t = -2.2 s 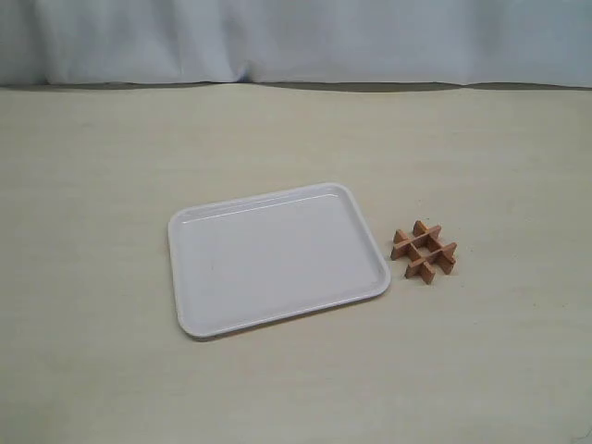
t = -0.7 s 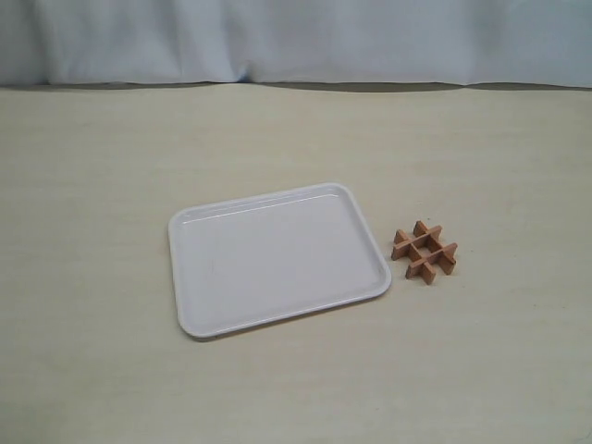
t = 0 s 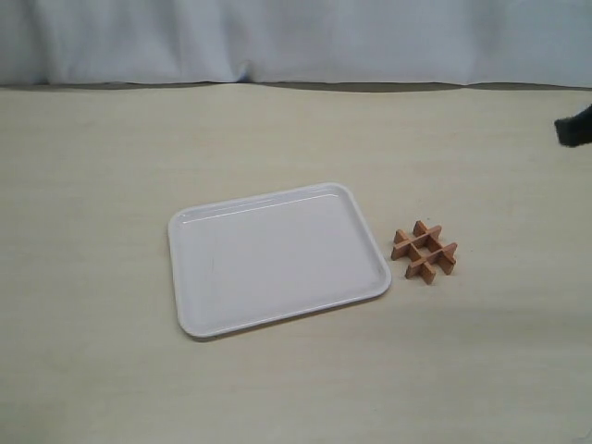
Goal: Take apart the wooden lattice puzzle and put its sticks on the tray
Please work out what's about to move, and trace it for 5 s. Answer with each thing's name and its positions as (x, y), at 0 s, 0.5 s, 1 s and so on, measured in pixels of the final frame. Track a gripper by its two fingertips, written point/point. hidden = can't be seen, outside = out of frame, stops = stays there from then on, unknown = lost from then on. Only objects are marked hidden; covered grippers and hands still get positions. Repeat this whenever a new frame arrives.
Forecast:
notched wooden stick: (431, 260) (431, 260) (431, 260) (430, 260) (426, 258) (429, 254) (434, 246) (380, 214) (266, 215) (220, 252) (213, 265)
robot's right gripper: outside (526, 233)/(527, 229) (464, 252)/(460, 235) (461, 257)/(456, 240) (458, 249)/(453, 232) (456, 255)/(451, 238) (457, 251)/(455, 246) (431, 217)/(430, 211) (282, 221)/(283, 216) (240, 270)/(248, 255) (285, 243)/(300, 207)

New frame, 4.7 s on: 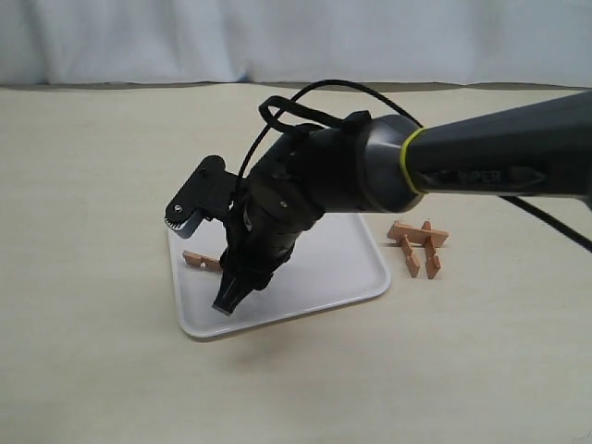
notched wooden stick: (418, 234) (418, 234) (418, 234) (418, 235) (417, 236) (417, 236) (419, 236) (426, 236) (348, 207) (291, 207) (264, 230)
notched wooden stick: (430, 250) (430, 250) (430, 250) (430, 250) (430, 250) (430, 250) (429, 250) (437, 253) (440, 257) stops
robot's right gripper: (239, 280)/(258, 248) (358, 224)/(370, 195) (449, 249)/(451, 223) (441, 248)/(441, 222) (440, 244)/(440, 218) (447, 243)/(445, 217) (445, 256)/(443, 230) (452, 246)/(451, 241) (399, 197)/(399, 191) (284, 239)/(286, 234) (278, 243)/(298, 211)

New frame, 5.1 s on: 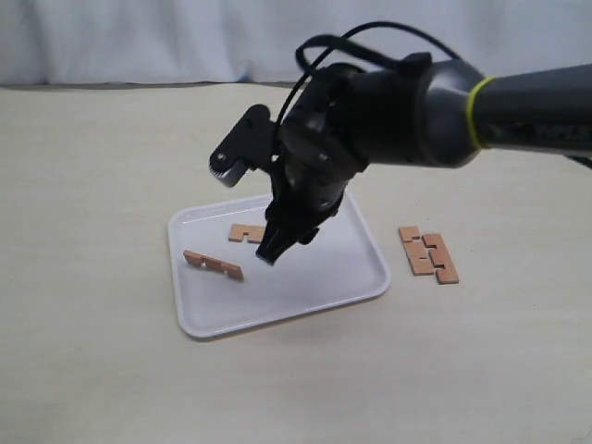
notched wooden stick: (440, 258) (440, 258) (440, 258) (440, 258) (440, 258) (440, 258) (440, 258) (440, 258) (450, 237) (403, 211) (328, 240)
robot's right gripper: (290, 232)/(312, 201) (433, 236)/(468, 222) (439, 254)/(474, 247) (431, 254)/(475, 246) (426, 251)/(470, 243) (420, 259)/(455, 250) (419, 249)/(453, 241) (423, 253)/(456, 247) (432, 232)/(453, 229) (346, 201)/(365, 192) (297, 235)/(316, 226)

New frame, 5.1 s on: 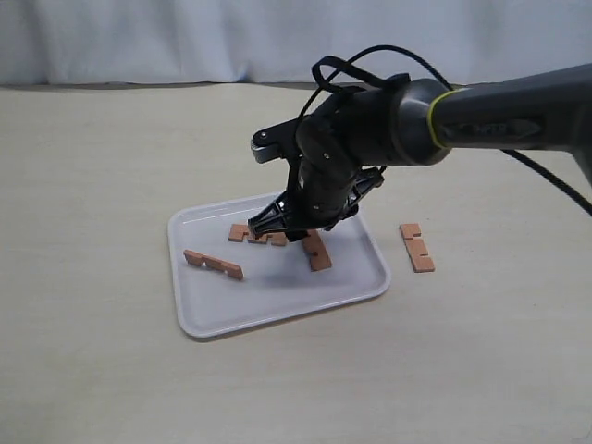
notched wooden stick: (417, 248) (417, 248) (417, 248) (416, 248) (411, 224) (330, 217) (282, 270) stops
robot's right gripper: (292, 236)/(324, 222) (353, 191)/(398, 168) (394, 240)/(438, 230) (389, 239)/(426, 231) (395, 224)/(416, 219) (284, 210)/(305, 198) (258, 262)/(279, 250) (324, 246)/(328, 244) (561, 201)/(565, 200) outside outside

